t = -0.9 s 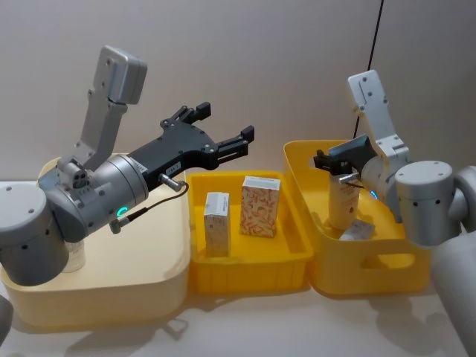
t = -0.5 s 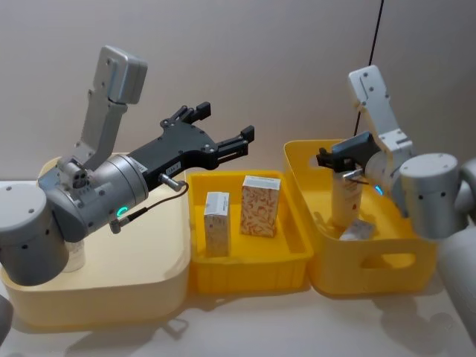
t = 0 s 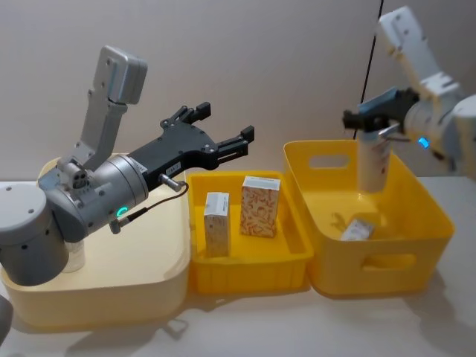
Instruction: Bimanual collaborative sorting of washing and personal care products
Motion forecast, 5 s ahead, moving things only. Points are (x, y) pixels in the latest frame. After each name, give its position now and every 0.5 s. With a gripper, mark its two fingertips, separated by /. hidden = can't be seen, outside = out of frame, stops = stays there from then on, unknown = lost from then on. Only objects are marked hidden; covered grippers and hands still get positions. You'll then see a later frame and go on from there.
white and light blue tube: (374, 144) (389, 120) (391, 131) (388, 157) (391, 206) (373, 244) (360, 241) (354, 220) (352, 220) (349, 220) (347, 219)
small white box: (356, 234) (356, 234) (356, 234) (356, 234) (356, 234) (344, 239) (328, 237) (321, 230) stops
right gripper: (344, 122)/(348, 116) (361, 97)/(361, 91) (361, 115)/(358, 109) (364, 151)/(360, 145) (376, 207)/(370, 201) (382, 271)/(373, 266) (363, 273)/(358, 268) (342, 228)/(332, 223) (355, 180)/(345, 172) (368, 132)/(359, 122) (378, 93)/(370, 81)

